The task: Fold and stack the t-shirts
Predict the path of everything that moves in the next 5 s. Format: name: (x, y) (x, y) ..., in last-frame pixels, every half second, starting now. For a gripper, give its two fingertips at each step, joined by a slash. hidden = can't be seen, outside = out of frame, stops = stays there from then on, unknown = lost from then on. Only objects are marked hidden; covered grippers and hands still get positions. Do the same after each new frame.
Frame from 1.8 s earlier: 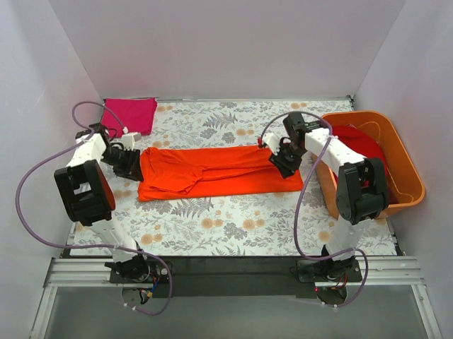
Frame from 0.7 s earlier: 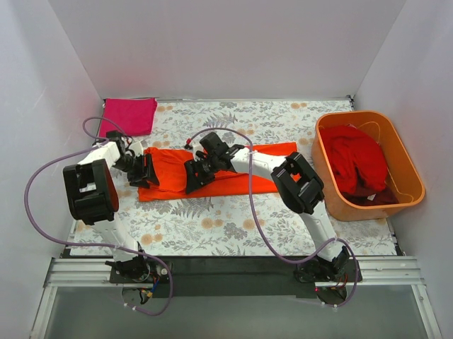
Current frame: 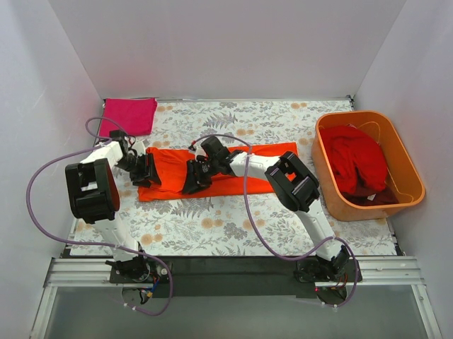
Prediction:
orange t-shirt: (218, 172) (218, 172) (218, 172) (218, 172) (218, 172) (218, 172) (218, 172) (220, 173) (223, 173) (232, 171) (235, 170)
left gripper: (151, 186)/(161, 184) (154, 173)/(157, 172) (163, 156)/(167, 154) (162, 162)/(169, 158) (172, 178)/(183, 171) (187, 174)/(198, 167) (187, 164)/(199, 160) (176, 174)/(187, 171) (165, 185)/(176, 184) (183, 150)/(192, 149) (189, 131)/(199, 130)
right gripper: (183, 193)/(193, 192) (190, 190)/(196, 189) (212, 176)/(220, 174) (245, 179)/(253, 177) (266, 182)/(272, 179) (273, 182)/(279, 179) (281, 176)/(287, 174) (283, 169)/(288, 168) (280, 166)/(287, 167) (276, 189)/(285, 187) (272, 207)/(280, 204)

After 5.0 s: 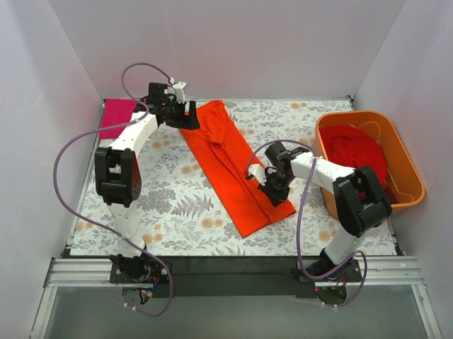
orange t-shirt: (236, 169) (221, 177) (215, 177) (214, 172) (214, 166) (212, 161) stops
left gripper: (190, 129)/(200, 128) (186, 151)/(196, 151) (187, 157)/(196, 158) (192, 152)/(199, 152) (196, 146)/(202, 146) (194, 138)/(205, 138) (179, 165)/(195, 157) (168, 207)/(188, 198) (164, 234)/(185, 227) (166, 229)/(186, 223) (171, 227)/(185, 223)
right gripper: (275, 206)/(283, 202) (243, 228)/(251, 223) (232, 218)/(239, 214) (235, 185)/(242, 182) (238, 152)/(245, 151) (234, 141)/(242, 142) (226, 149)/(242, 153) (221, 190)/(242, 194) (220, 224)/(243, 226) (223, 225)/(243, 225) (228, 225)/(242, 224)

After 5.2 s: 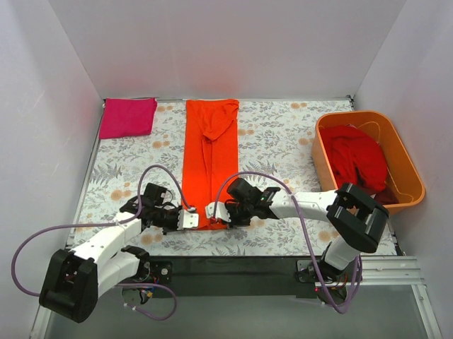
orange t-shirt: (210, 165) (212, 158) (212, 149) (212, 143) stops
left gripper: (177, 229)/(184, 227) (178, 206)/(185, 204) (177, 170)/(190, 165) (180, 152)/(192, 148) (180, 151)/(191, 146) (178, 151)/(189, 145) (178, 151)/(193, 141) (178, 175)/(193, 168) (177, 183)/(192, 178) stops
right gripper: (229, 226)/(242, 225) (233, 203)/(243, 203) (233, 164)/(243, 165) (231, 145)/(241, 146) (229, 144)/(240, 144) (228, 143)/(239, 144) (224, 141)/(239, 144) (225, 164)/(240, 167) (227, 175)/(242, 177) (229, 176)/(242, 178) (231, 178)/(242, 179)

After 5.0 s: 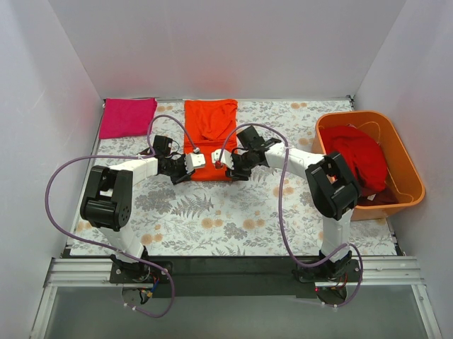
orange t-shirt: (210, 141) (210, 141) (210, 135) (214, 154) (215, 184) (215, 188) (216, 180) (216, 177) stops
left gripper: (175, 184)/(189, 179) (175, 184)/(189, 179) (176, 172)/(190, 167) (173, 189)/(190, 185) (176, 196)/(188, 193) (181, 183)/(189, 181) (186, 162)/(191, 162) (184, 155)/(191, 154) (188, 161)/(200, 160) (207, 186)/(218, 185) (211, 198)/(215, 192)
right gripper: (231, 178)/(242, 179) (231, 178)/(242, 179) (234, 162)/(244, 164) (244, 179)/(254, 181) (244, 186)/(252, 184) (241, 174)/(249, 172) (238, 157)/(246, 155) (240, 153)/(249, 151) (237, 161)/(250, 157) (229, 185)/(244, 179) (234, 195)/(247, 193)

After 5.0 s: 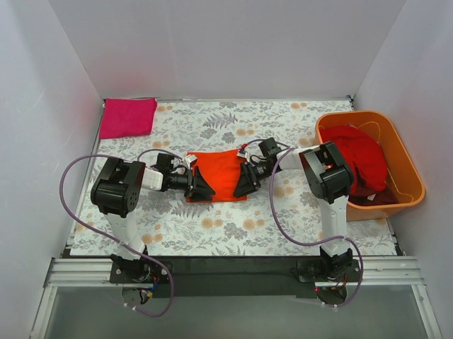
orange t-shirt: (217, 176) (217, 177) (217, 177) (215, 175) (212, 173) (212, 173) (212, 173) (213, 171) (212, 170) (210, 168) (201, 150)
left gripper: (212, 199)/(215, 193) (201, 160)/(212, 157) (196, 156)/(205, 152) (180, 157)/(188, 151) (160, 162)/(169, 153) (159, 190)/(163, 176) (159, 193)/(164, 177) (168, 199)/(173, 181) (183, 194)/(183, 178) (186, 184)/(185, 176) (178, 157)/(181, 153)
right gripper: (234, 196)/(247, 194) (231, 152)/(243, 150) (231, 153)/(242, 151) (224, 150)/(236, 150) (212, 151)/(226, 154) (181, 198)/(202, 203) (181, 197)/(199, 201) (187, 191)/(198, 193) (189, 187)/(199, 188) (188, 184)/(200, 185) (200, 178)/(215, 181)

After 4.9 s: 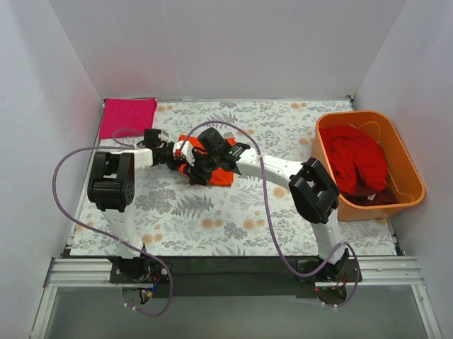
orange t-shirt: (207, 160) (188, 125) (177, 118) (166, 110) (156, 103) (152, 102) (150, 99) (144, 102) (139, 108) (137, 111) (135, 112)
left gripper: (181, 168)/(182, 162) (171, 130)/(178, 128) (162, 123)/(168, 121) (152, 116)/(158, 115) (144, 110)/(149, 109) (139, 109)/(145, 107) (135, 107)/(141, 105) (128, 108)/(135, 106) (125, 112)/(130, 110) (120, 115)/(125, 113) (118, 115)/(123, 114)
right gripper: (190, 182)/(205, 184) (225, 167)/(240, 172) (228, 170)/(242, 175) (230, 174)/(245, 178) (233, 177)/(247, 181) (234, 179)/(248, 182) (234, 179)/(248, 183) (234, 179)/(248, 183) (233, 179)/(248, 183) (231, 177)/(245, 180) (230, 177)/(243, 179)

